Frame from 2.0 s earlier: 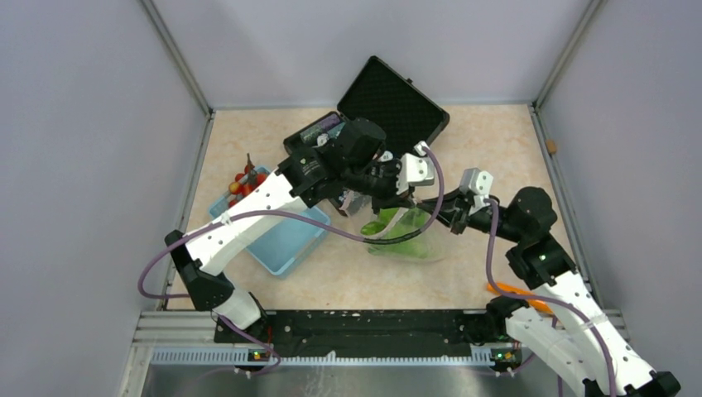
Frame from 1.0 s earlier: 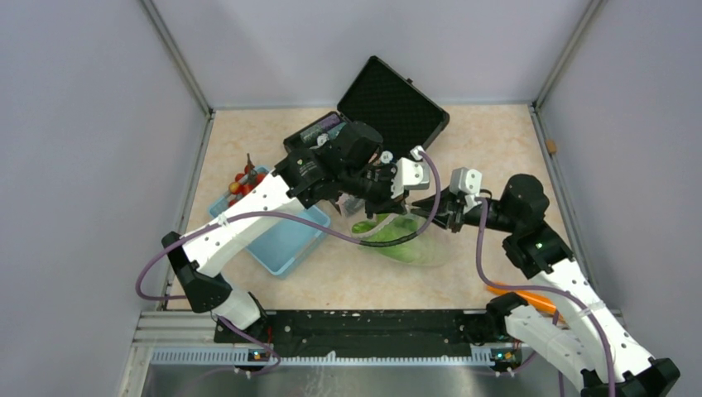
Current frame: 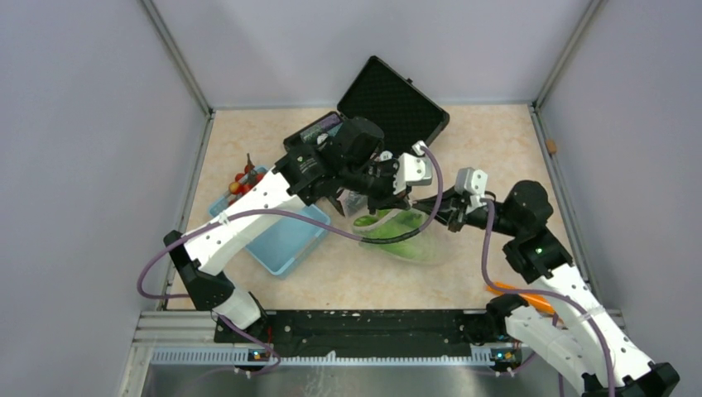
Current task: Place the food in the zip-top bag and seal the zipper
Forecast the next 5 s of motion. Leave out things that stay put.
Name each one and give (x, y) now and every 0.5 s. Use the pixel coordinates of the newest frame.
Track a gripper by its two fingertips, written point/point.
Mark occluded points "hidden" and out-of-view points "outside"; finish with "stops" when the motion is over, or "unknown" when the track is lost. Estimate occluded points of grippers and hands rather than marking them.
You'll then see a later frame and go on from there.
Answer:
clear zip-top bag with green vegetables: (401, 234) (401, 235) (398, 234) (395, 232) (392, 233) stops
robot's left gripper: (409, 207)/(409, 207) (406, 206)/(406, 206) (397, 209)/(397, 209) (402, 205)/(402, 205) (405, 209)/(405, 209) (405, 205)/(405, 205) (395, 208)/(395, 208) (398, 207)/(398, 207) (400, 205)/(400, 205) (400, 204)/(400, 204) (392, 202)/(392, 202)
robot's right gripper: (413, 202)/(413, 201) (410, 204)/(410, 203) (406, 207)/(408, 199) (399, 225)/(407, 192) (389, 215)/(392, 188) (387, 208)/(388, 203) (396, 201)/(397, 201) (392, 212)/(398, 190) (386, 205)/(387, 201) (389, 202)/(389, 202) (394, 203)/(394, 202)

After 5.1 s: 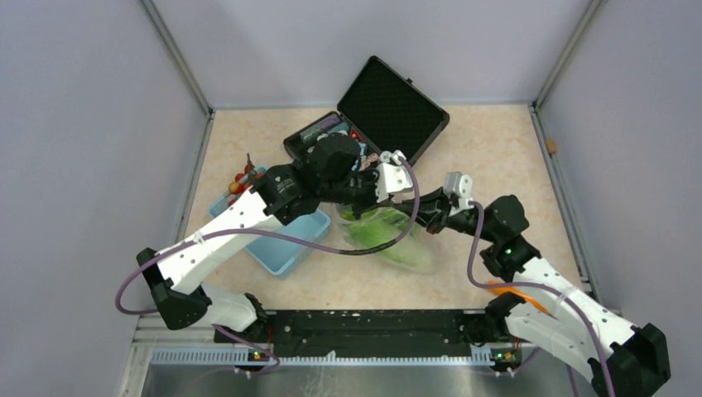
clear zip-top bag with green vegetables: (387, 236) (387, 237) (386, 238) (387, 236) (387, 236) (386, 236) (384, 236) (383, 236) (381, 236) (369, 233) (360, 232)
robot's left gripper: (391, 202)/(391, 202) (389, 208)/(389, 208) (387, 209)/(387, 209) (391, 205)/(391, 205) (390, 205)/(390, 205) (385, 205)/(385, 205) (380, 203)/(380, 203) (377, 201)/(377, 201) (369, 205)/(369, 205) (369, 203)/(369, 203) (381, 200)/(381, 200)
robot's right gripper: (394, 203)/(394, 202) (389, 195)/(391, 186) (395, 205)/(398, 188) (395, 209)/(396, 196) (392, 203)/(392, 202) (387, 201)/(387, 200) (383, 198)/(383, 197) (381, 199)/(381, 199) (379, 193)/(380, 191) (375, 228)/(386, 197) (373, 230)/(381, 197)

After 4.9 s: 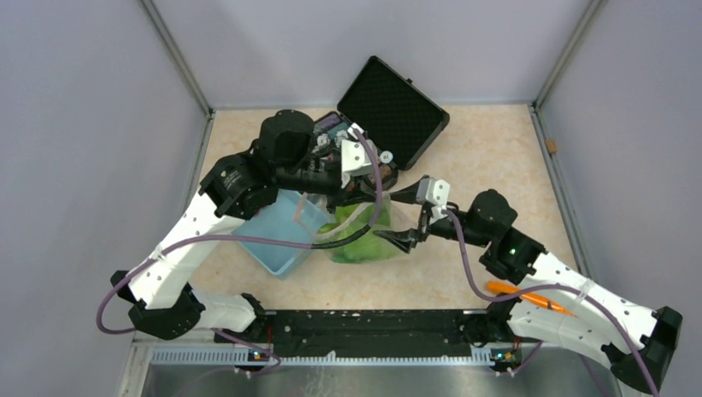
clear zip-top bag with green vegetables: (359, 230) (371, 244) (381, 255) (390, 255) (400, 256) (408, 259) (414, 261) (416, 262) stops
robot's left gripper: (381, 197)/(381, 197) (382, 215)/(382, 215) (386, 217)/(386, 217) (387, 213)/(387, 213) (378, 219)/(378, 219) (378, 222)/(378, 222) (376, 226)/(376, 226) (377, 232)/(377, 232) stops
robot's right gripper: (373, 230)/(382, 197) (371, 230)/(376, 196) (365, 239)/(365, 208) (360, 220)/(360, 219) (369, 223)/(369, 222) (373, 227)/(373, 226) (376, 228)/(376, 227) (377, 230)/(377, 229) (379, 229)/(379, 228) (377, 226)/(378, 213) (380, 227)/(380, 222)

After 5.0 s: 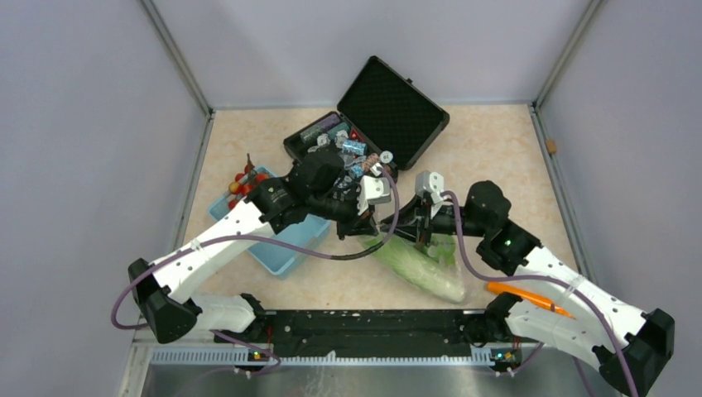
clear zip-top bag with green vegetables: (421, 262) (421, 262) (419, 262) (421, 262) (420, 261) (418, 259) (409, 254) (399, 249) (396, 247) stops
robot's left gripper: (378, 232)/(378, 232) (377, 233)/(377, 233) (376, 234)/(376, 234) (380, 232)/(380, 232) (378, 229)/(378, 229) (368, 227)/(368, 227) (375, 217)/(375, 217) stops
robot's right gripper: (380, 227)/(380, 223) (379, 228)/(379, 224) (377, 227)/(377, 226) (382, 225)/(382, 225) (385, 225)/(385, 224) (390, 226)/(391, 218) (383, 233)/(392, 200) (379, 217)/(382, 206) (381, 211)/(383, 206) (379, 220)/(380, 213) (381, 216)/(381, 216)

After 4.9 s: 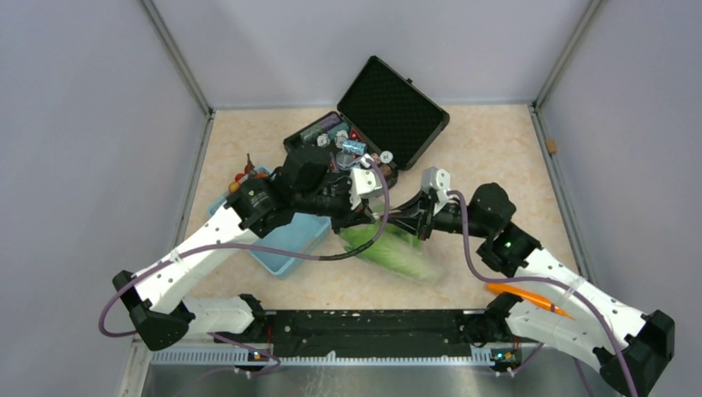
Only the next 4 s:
clear zip-top bag with green vegetables: (393, 247) (380, 244) (370, 242) (368, 241) (367, 240) (369, 239) (370, 239) (366, 237) (363, 236)
robot's left gripper: (374, 219)/(374, 219) (368, 215)/(368, 215) (343, 212)/(343, 212) (355, 211)/(355, 211) (357, 213)/(357, 213) (357, 213)/(357, 213) (355, 210)/(355, 210) (338, 207)/(338, 207) (330, 210)/(330, 210)
robot's right gripper: (380, 216)/(380, 215) (384, 217)/(384, 216) (387, 218)/(389, 210) (371, 220)/(377, 190) (366, 211)/(367, 201) (363, 210)/(363, 209) (368, 210)/(368, 209) (370, 207)/(370, 207) (375, 207)/(376, 206)

